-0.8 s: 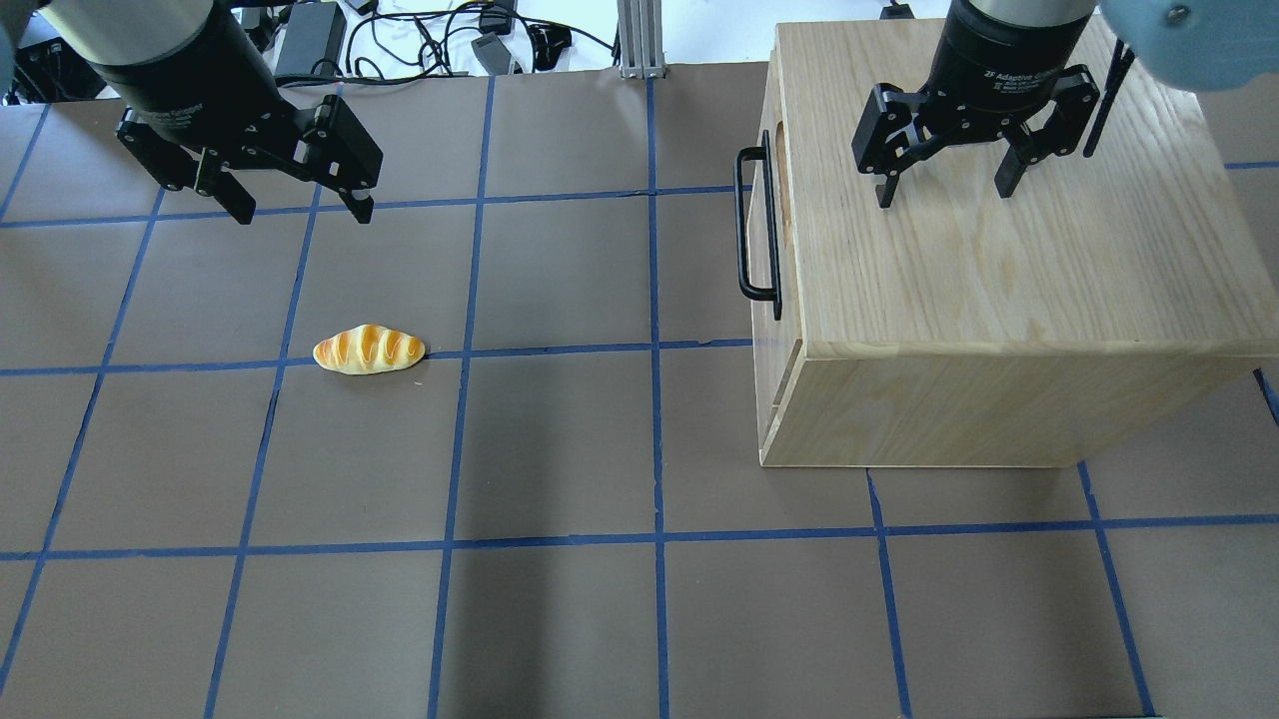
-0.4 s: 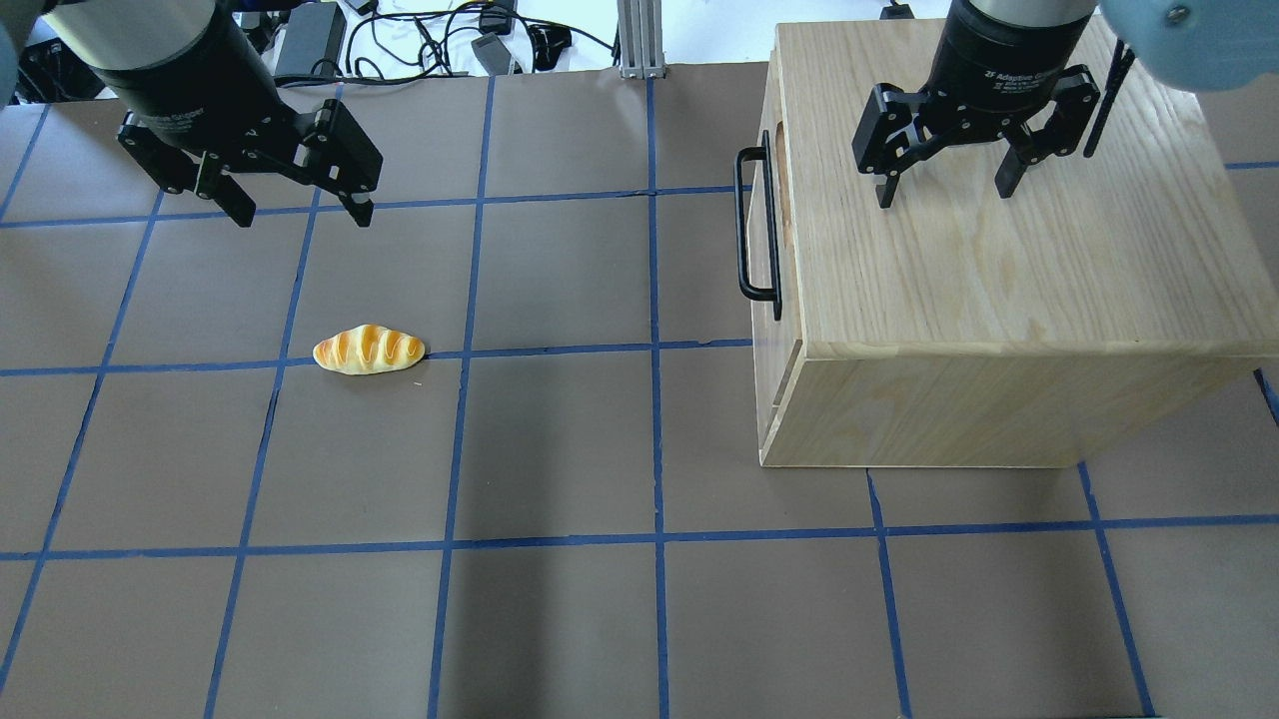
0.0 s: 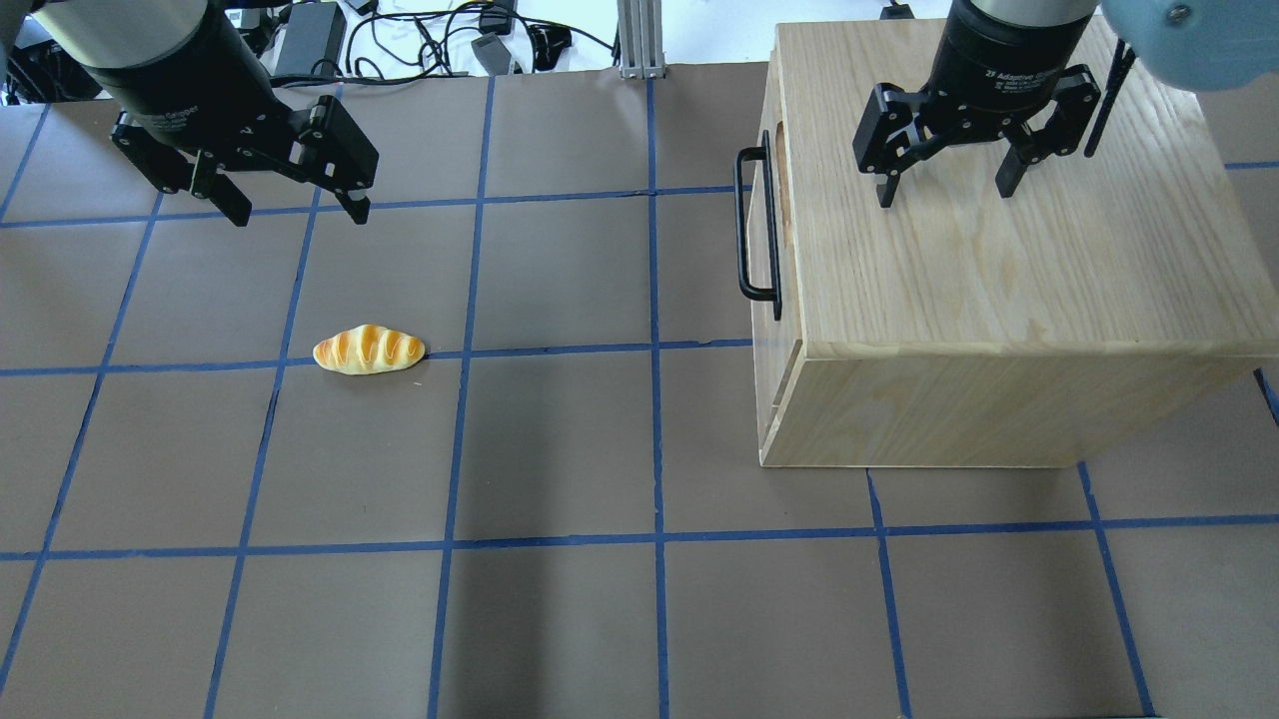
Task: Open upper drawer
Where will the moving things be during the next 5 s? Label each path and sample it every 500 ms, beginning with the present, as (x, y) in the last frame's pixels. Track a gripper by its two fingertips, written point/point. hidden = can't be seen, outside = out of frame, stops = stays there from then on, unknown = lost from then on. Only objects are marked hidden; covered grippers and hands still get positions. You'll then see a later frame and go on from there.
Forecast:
robot's left gripper: (250, 217)/(360, 215) (244, 216)/(355, 215) (258, 218)/(366, 216) (400, 216)/(489, 189) (568, 207)/(649, 167) (656, 224)/(735, 186) (680, 237)/(759, 202) (682, 247)/(760, 216) (674, 251)/(752, 224) (659, 248)/(739, 226) (632, 241)/(712, 226)

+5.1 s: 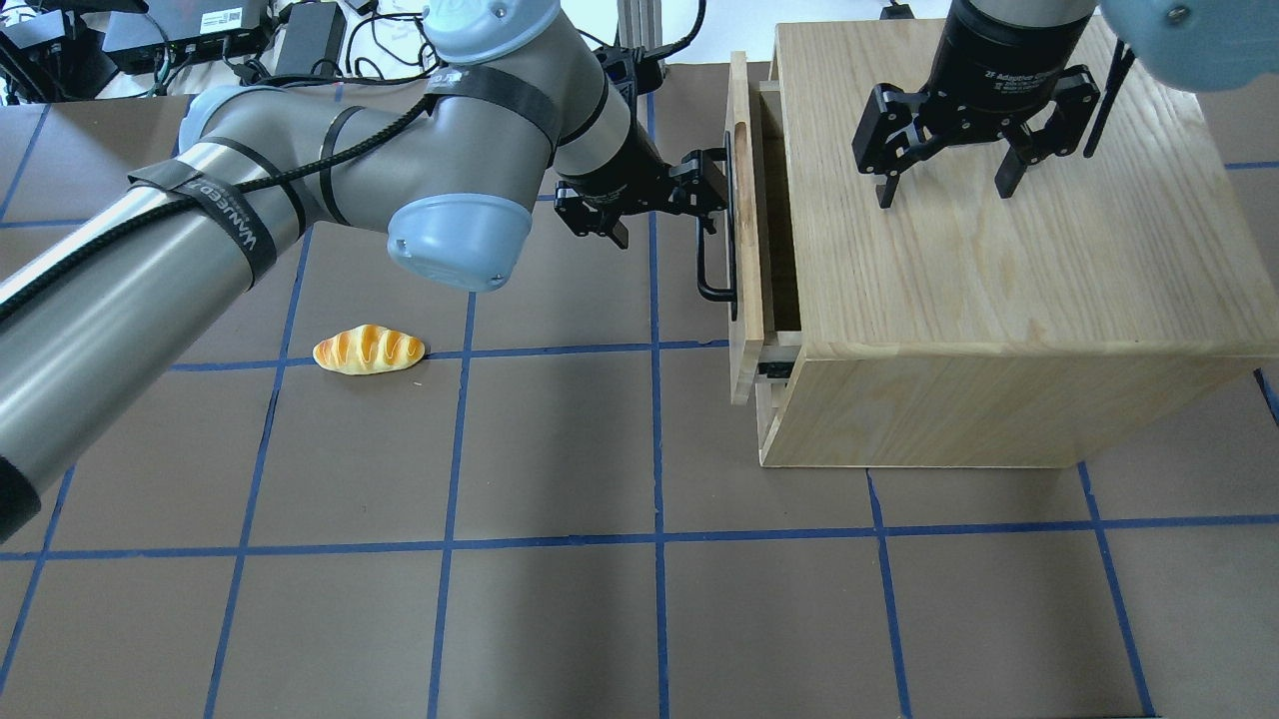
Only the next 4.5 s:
wooden drawer with black handle: (755, 228) (729, 228) (708, 228) (699, 228) stops
robot's left gripper: (625, 240)/(705, 228) (578, 229)/(656, 221) (531, 218)/(608, 209) (514, 215)/(590, 205) (501, 215)/(579, 205) (466, 215)/(547, 197) (329, 224)/(421, 217) (282, 216)/(388, 220) stops

